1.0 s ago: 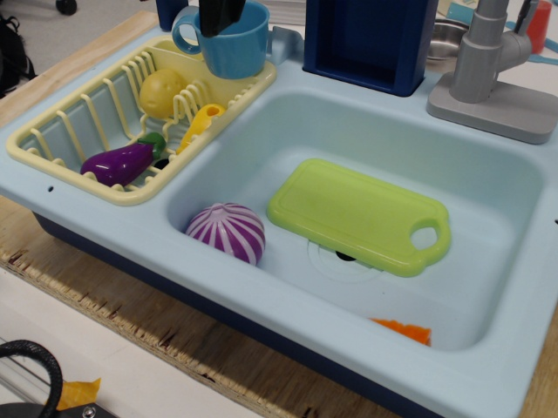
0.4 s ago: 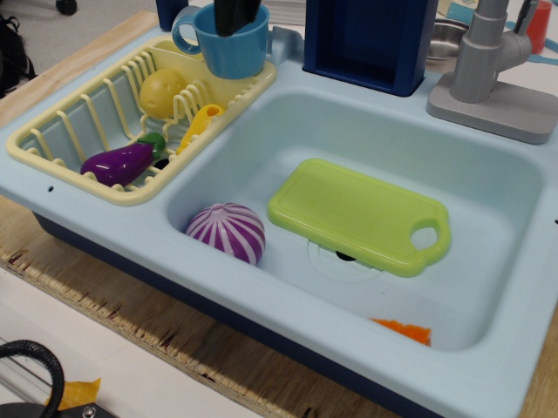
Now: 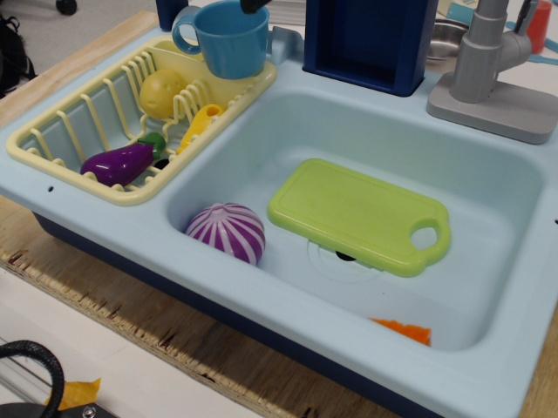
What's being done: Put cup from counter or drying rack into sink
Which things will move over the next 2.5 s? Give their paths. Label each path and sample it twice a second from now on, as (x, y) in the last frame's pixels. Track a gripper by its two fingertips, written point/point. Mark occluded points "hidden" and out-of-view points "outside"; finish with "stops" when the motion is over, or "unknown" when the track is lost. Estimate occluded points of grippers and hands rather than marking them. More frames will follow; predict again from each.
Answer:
blue cup: (228, 38) (228, 38) (234, 42) (239, 57) (259, 87) (319, 132)
black robot gripper: (251, 10)/(214, 0) (278, 53)/(235, 20) (274, 77)/(244, 50) (268, 89)/(256, 73) (299, 127)/(284, 110) (351, 174)/(337, 156)

